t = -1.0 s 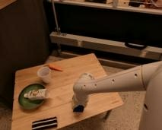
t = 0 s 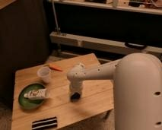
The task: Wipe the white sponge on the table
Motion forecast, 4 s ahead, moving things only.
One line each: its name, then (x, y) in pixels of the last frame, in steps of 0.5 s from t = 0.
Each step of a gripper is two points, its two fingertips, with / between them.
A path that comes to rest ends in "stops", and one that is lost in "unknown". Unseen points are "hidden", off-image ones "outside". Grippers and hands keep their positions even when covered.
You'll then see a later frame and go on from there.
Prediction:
blue and white sponge: (75, 97) (80, 93) (83, 91) (83, 94) (81, 99) (80, 104) (75, 104) (69, 100) (72, 91)
robot's right gripper: (71, 96)/(78, 95) (76, 91)/(83, 90) (81, 91)/(88, 91) (84, 91)/(91, 91) (92, 96)/(100, 96) (83, 103)/(91, 102) (66, 107)/(74, 105) (64, 99)/(72, 97) (68, 90)/(75, 90)

